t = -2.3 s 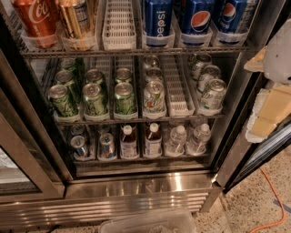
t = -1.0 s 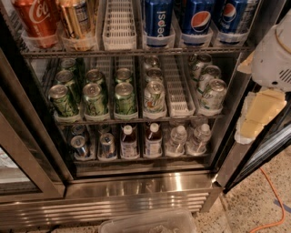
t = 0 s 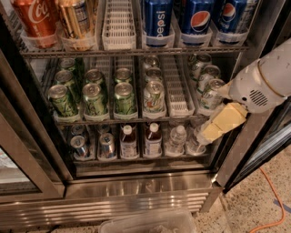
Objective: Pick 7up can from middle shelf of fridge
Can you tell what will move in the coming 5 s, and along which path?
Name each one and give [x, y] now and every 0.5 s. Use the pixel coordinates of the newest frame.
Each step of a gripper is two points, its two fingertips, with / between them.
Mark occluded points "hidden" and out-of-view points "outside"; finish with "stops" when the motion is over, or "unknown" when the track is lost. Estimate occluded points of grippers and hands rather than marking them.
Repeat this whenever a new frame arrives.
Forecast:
robot gripper: [201, 141]/[219, 91] [203, 140]/[220, 91] [192, 137]/[210, 93] [175, 134]/[196, 95] [159, 131]/[181, 98] [148, 128]/[175, 95] [143, 126]/[174, 93] [141, 125]/[173, 94] [143, 122]/[175, 91] [144, 120]/[177, 90] [147, 122]/[183, 95]

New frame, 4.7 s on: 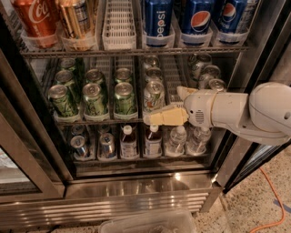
robot gripper: [145, 120]/[178, 89] [147, 123]/[186, 98] [164, 126]/[203, 109] [168, 122]/[209, 105] [163, 116]/[206, 96] [149, 112]/[196, 88] [146, 112]/[192, 87] [141, 118]/[178, 86] [141, 124]/[170, 88] [144, 125]/[172, 90] [143, 119]/[174, 87]

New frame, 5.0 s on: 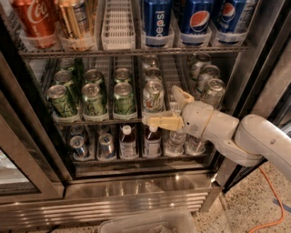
robot gripper: [143, 119]/[174, 87] [140, 119]/[171, 86] [136, 120]/[169, 86] [138, 120]/[170, 88] [139, 120]/[170, 89] [139, 119]/[169, 91] [141, 122]/[170, 93] [140, 121]/[169, 93] [139, 119]/[167, 91] [141, 115]/[166, 92] [146, 109]/[164, 92]

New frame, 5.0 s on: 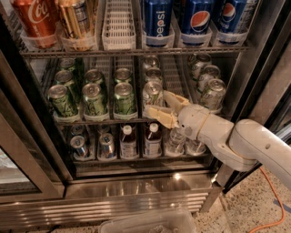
white 7up can: [153, 97] [152, 97] [151, 96] [151, 97] [151, 97] [152, 97] [152, 97] [153, 97] [152, 93] [151, 88] [150, 86]
robot gripper: [146, 109]/[164, 92] [148, 108]/[163, 94] [144, 113]/[162, 96] [142, 111]/[162, 95] [140, 109]/[162, 94] [140, 107]/[162, 93] [144, 105]/[162, 93] [144, 104]/[163, 92] [144, 100]/[163, 89] [143, 95]/[162, 83] [142, 95]/[161, 80]

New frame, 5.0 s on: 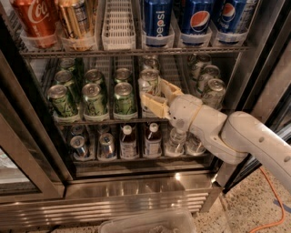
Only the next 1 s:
robot gripper: [142, 95]/[161, 80] [144, 98]/[163, 82] [145, 100]/[165, 83]

